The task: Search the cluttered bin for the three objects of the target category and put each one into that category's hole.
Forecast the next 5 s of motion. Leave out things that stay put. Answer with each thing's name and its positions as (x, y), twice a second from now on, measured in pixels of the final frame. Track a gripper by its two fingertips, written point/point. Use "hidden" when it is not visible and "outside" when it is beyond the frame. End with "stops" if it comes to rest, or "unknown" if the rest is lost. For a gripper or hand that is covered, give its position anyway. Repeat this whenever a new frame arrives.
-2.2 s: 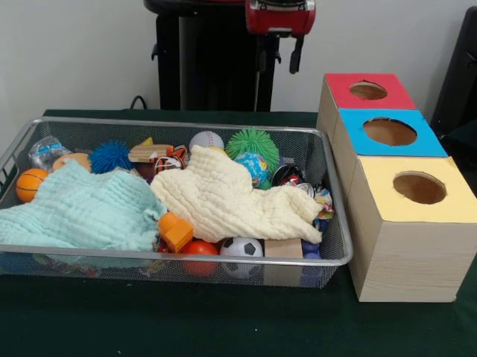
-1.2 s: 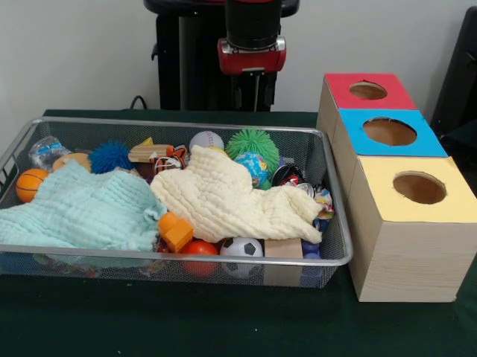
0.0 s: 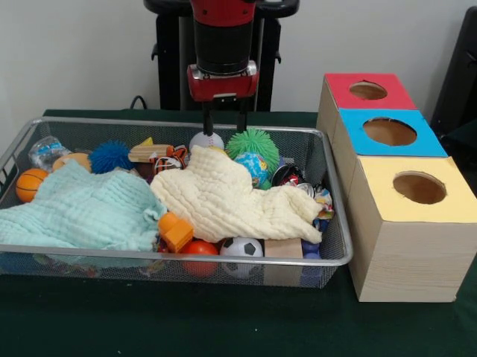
white baseball: (206, 147) (206, 147) (203, 147) (198, 146) stops
gripper: (234, 133)/(210, 136) (227, 136)/(204, 139) (217, 140)/(195, 144) (202, 137)/(179, 140) (187, 119)/(163, 122) (189, 113)/(164, 116) (201, 120)/(176, 123) (205, 128)/(179, 132) (200, 134)/(172, 137) (187, 136)/(159, 139) (173, 145)/(143, 148)

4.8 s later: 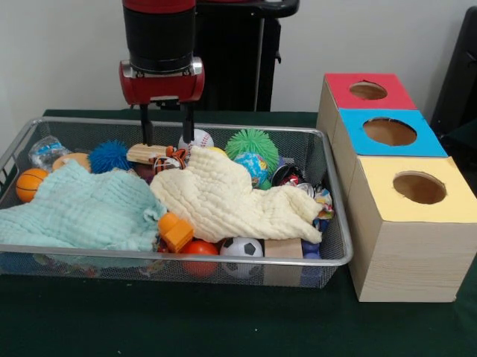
orange striped tiger toy: (171, 160) (171, 160) (171, 161) (172, 162) (177, 161) (181, 161) (182, 161) (182, 149) (183, 122) (205, 73) (250, 41)
blue patterned ball: (250, 170) (250, 170) (250, 170) (250, 170) (255, 170) (261, 171) (265, 171) stops
gripper: (179, 143)/(149, 145) (169, 151)/(139, 154) (166, 160)/(137, 163) (176, 166)/(149, 169) (186, 168)/(160, 173) (183, 170)/(168, 173) (175, 170)/(172, 171) (173, 155)/(170, 156) (177, 103)/(174, 104) (196, 61)/(193, 61) (242, 39)/(239, 40)

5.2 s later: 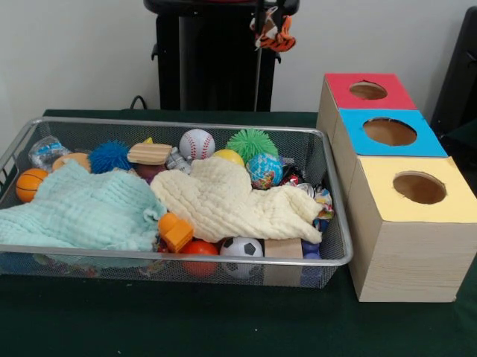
orange striped tiger toy: (274, 33) (303, 34) (331, 42) (355, 48) (367, 53) (365, 63) (363, 69) (366, 67) (375, 66) (382, 61) (385, 53)
gripper: (268, 34)/(265, 34) (301, 35)/(298, 35) (328, 45)/(325, 46) (355, 51)/(352, 51) (364, 54)/(361, 54) (357, 71)/(355, 71) (357, 74)/(354, 74) (359, 72)/(357, 72) (371, 70)/(368, 70) (378, 65)/(376, 65) (379, 56)/(376, 56)

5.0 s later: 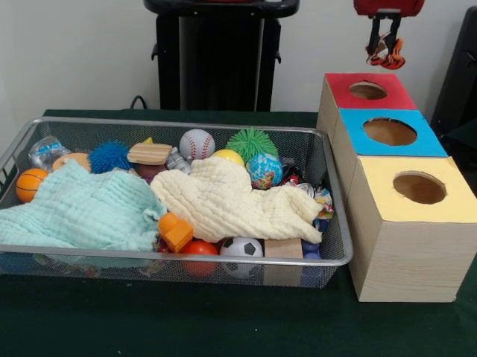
orange striped tiger toy: (385, 53) (375, 48) (370, 54) (366, 71) (364, 73) (364, 73) (365, 76) (368, 83) (369, 90) (369, 94) (369, 95)
gripper: (379, 56)/(376, 56) (368, 51)/(365, 50) (363, 57)/(360, 57) (360, 74)/(358, 74) (357, 78)/(354, 77) (358, 79)/(355, 78) (358, 80)/(356, 80) (363, 87)/(360, 86) (363, 103)/(361, 103) (364, 113)/(361, 112) (364, 113)/(362, 113)

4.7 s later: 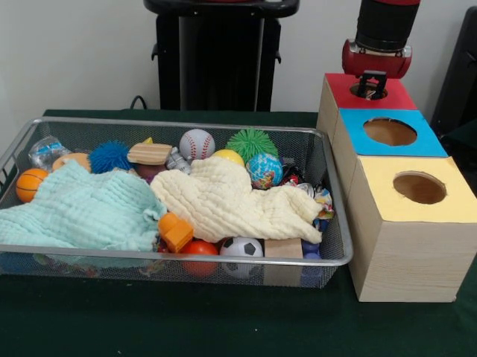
gripper: (364, 113)/(361, 113) (364, 113)/(362, 113) (365, 113)/(363, 112) (372, 112)/(355, 110) (370, 111)/(357, 110) (366, 110)/(364, 110) (367, 109)/(365, 109) (365, 106)/(363, 105) (364, 99)/(362, 98) (365, 95)/(363, 95) (378, 94)/(353, 92)

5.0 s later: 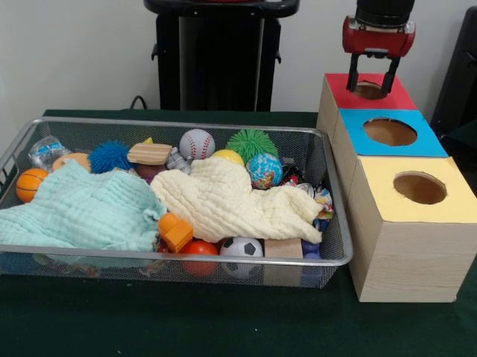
gripper: (378, 94)/(353, 92) (378, 91)/(353, 89) (376, 88)/(350, 86) (355, 83)/(329, 80) (326, 88)/(299, 85) (303, 101)/(275, 98) (273, 133)/(244, 130) (248, 156)/(218, 154) (233, 167)/(203, 166) (232, 179)/(204, 178) (234, 186)/(207, 186)

